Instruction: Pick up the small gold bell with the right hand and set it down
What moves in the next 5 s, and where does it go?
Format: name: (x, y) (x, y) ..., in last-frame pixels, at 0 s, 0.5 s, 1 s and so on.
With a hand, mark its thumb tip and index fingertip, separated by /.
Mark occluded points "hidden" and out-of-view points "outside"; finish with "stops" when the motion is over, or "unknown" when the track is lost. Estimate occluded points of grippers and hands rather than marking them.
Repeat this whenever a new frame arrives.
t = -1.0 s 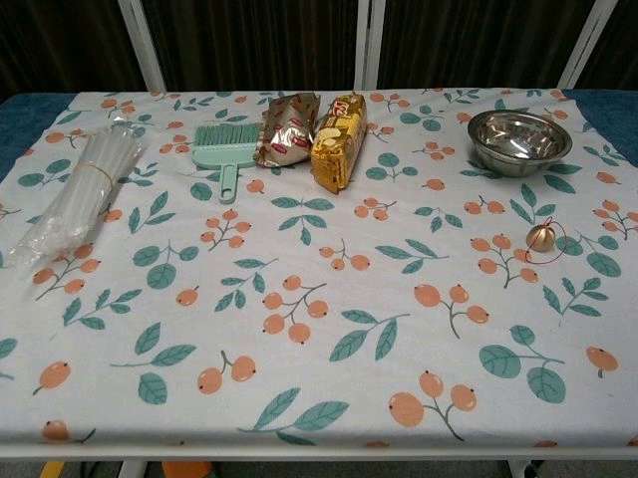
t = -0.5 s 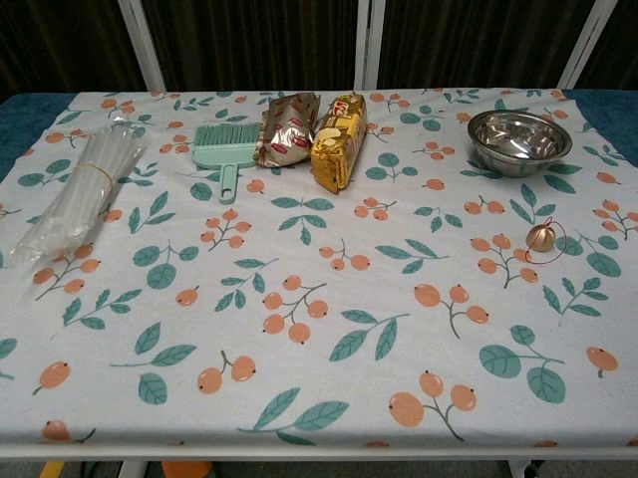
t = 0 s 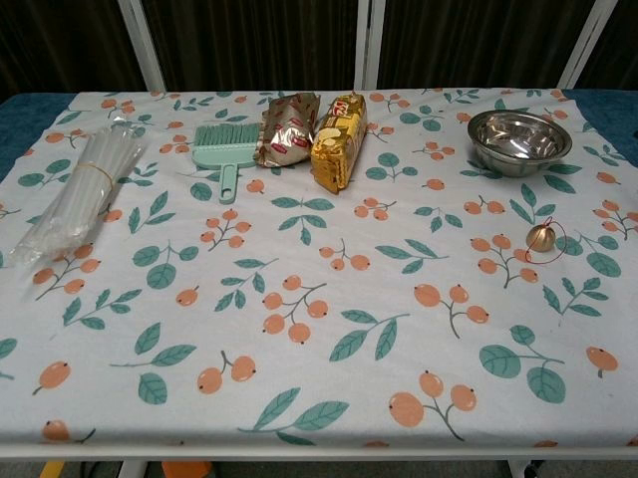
small gold bell with red string: (541, 238) (541, 238) (541, 238) (541, 238) (541, 238) (541, 239) (542, 238) (544, 231) (550, 180) (562, 186) (580, 174)
right robot hand: outside (588, 238)/(548, 172) (561, 235)/(530, 194) (551, 229)/(531, 207) (549, 230)/(535, 217) (549, 231)/(541, 223) (553, 229)/(547, 222) (553, 221)/(546, 214) (563, 167)/(557, 161) (575, 175)/(568, 169) (591, 164)/(584, 158)

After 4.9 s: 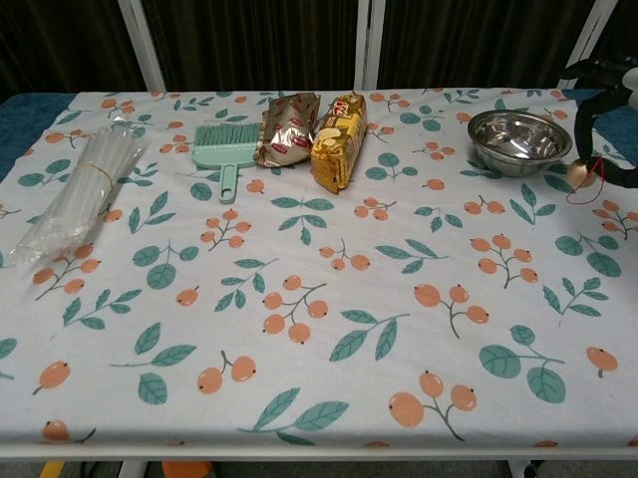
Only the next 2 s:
small gold bell with red string: (581, 174) (566, 183) (507, 225) (495, 237) (488, 240)
right robot hand: (592, 164)/(585, 158) (577, 172)/(570, 166) (515, 216)/(508, 211) (506, 231)/(499, 226) (562, 231)/(530, 139)

